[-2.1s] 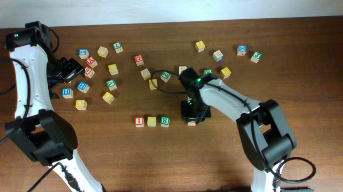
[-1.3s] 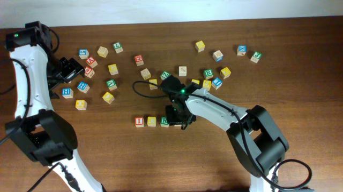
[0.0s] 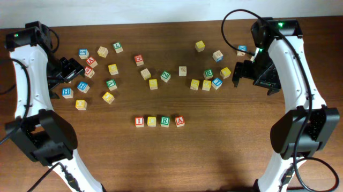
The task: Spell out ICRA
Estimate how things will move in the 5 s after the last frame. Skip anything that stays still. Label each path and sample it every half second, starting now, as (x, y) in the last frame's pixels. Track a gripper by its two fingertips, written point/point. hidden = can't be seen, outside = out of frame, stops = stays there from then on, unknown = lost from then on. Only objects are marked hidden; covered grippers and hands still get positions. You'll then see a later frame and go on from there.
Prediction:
red letter A block: (180, 121) (180, 121) (180, 121) (180, 121) (180, 121) (177, 122) (173, 122) (172, 124) (171, 124) (169, 125) (169, 125)
robot's left gripper: (61, 97)/(83, 79) (61, 97)/(83, 79) (84, 98)/(104, 82) (119, 95)/(146, 92) (122, 110)/(129, 109) (123, 125)/(123, 125) (134, 123)/(134, 123) (140, 123)/(140, 123) (133, 126)/(133, 126) (141, 129)/(141, 129) (141, 135)/(141, 135)
robot's right gripper: (236, 86)/(263, 93) (220, 81)/(246, 89) (208, 81)/(233, 88) (201, 94)/(227, 99) (206, 112)/(206, 112) (189, 117)/(189, 118) (179, 121)/(179, 121) (174, 118)/(174, 118) (184, 123)/(184, 123) (175, 126)/(175, 126) (185, 98)/(185, 98)

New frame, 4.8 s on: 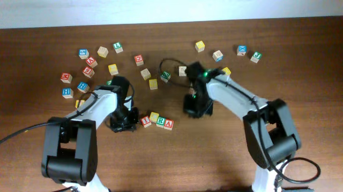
robot's left gripper: (135, 130)/(135, 130) (147, 133)/(147, 133) (141, 124)/(141, 124) (105, 125)/(105, 125) (100, 126)/(100, 126) (100, 126)/(100, 126) (100, 125)/(100, 125) (103, 123)/(103, 123) (132, 114)/(132, 114) (138, 120)/(138, 120) (140, 126)/(140, 126)
robot's right gripper: (190, 117)/(190, 117) (185, 99)/(185, 99) (184, 98)/(184, 98) (158, 102)/(158, 102) (144, 102)/(145, 102) (147, 102)/(147, 102) (152, 109)/(152, 109) (152, 113)/(152, 113) (186, 116)/(186, 116) (175, 126)/(175, 126) (175, 122)/(175, 122)

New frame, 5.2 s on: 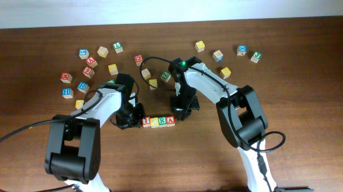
robot's left gripper: (141, 126)/(141, 126) (142, 125)/(142, 125) (133, 111)/(133, 111) (148, 107)/(148, 107) (146, 112)/(146, 112) (148, 113)/(148, 113) (132, 112)/(132, 112) (141, 123)/(141, 123) (145, 121)/(145, 121) (145, 120)/(145, 120) (122, 123)/(122, 123)
robot's right gripper: (178, 120)/(179, 120) (176, 122)/(176, 122) (182, 117)/(182, 117) (204, 103)/(204, 103) (207, 98)/(207, 98) (206, 97)/(206, 97) (205, 105)/(205, 105) (186, 116)/(186, 116) (181, 118)/(182, 118) (180, 120)/(181, 120) (179, 136)/(180, 136)

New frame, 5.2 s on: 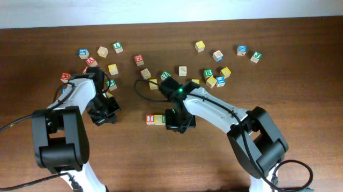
robot's left gripper: (115, 123)/(115, 123) (115, 123)/(115, 123) (115, 123)/(115, 123) (124, 126)/(124, 126) (136, 123)/(136, 123) (141, 124)/(141, 124) (140, 124)/(140, 124) (131, 123)/(131, 123) stops
robot's right gripper: (176, 131)/(176, 131) (174, 129)/(174, 129) (173, 128)/(174, 128) (183, 121)/(185, 122) (182, 121)/(183, 121) (179, 120)/(180, 120) (180, 131)/(182, 131) (176, 130)/(178, 130) (175, 129)/(177, 129) (174, 128)/(175, 128) (188, 112)/(188, 112)

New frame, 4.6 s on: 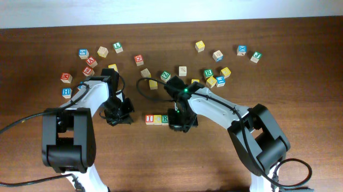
robot's left gripper: (131, 123)/(131, 123) (132, 123)/(132, 123) (132, 123)/(132, 123) (132, 123)/(132, 123) (132, 123)/(132, 123) (138, 124)/(138, 124) (140, 123)/(140, 123) (140, 123)/(140, 123) (141, 123)/(141, 123) (145, 124)/(145, 124) (138, 123)/(138, 123)
robot's right gripper: (175, 130)/(176, 130) (181, 105)/(181, 105) (172, 109)/(172, 109) (174, 112)/(174, 112) (175, 113)/(175, 113) (192, 116)/(192, 116) (179, 116)/(180, 116) (176, 114)/(176, 114) (185, 120)/(185, 120) (179, 119)/(179, 119) (182, 119)/(184, 119)

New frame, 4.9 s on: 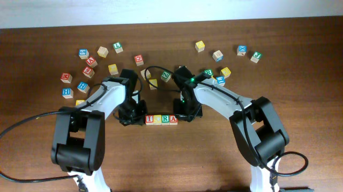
robot's left gripper: (143, 124)/(143, 124) (110, 110)/(127, 103) (103, 110)/(129, 99) stops
robot's right gripper: (179, 119)/(181, 120) (197, 101)/(225, 104) (231, 126)/(263, 128) (228, 112)/(260, 114) (237, 120)/(265, 118) (237, 118)/(263, 114) (238, 113)/(265, 110) (238, 117)/(266, 113) stops

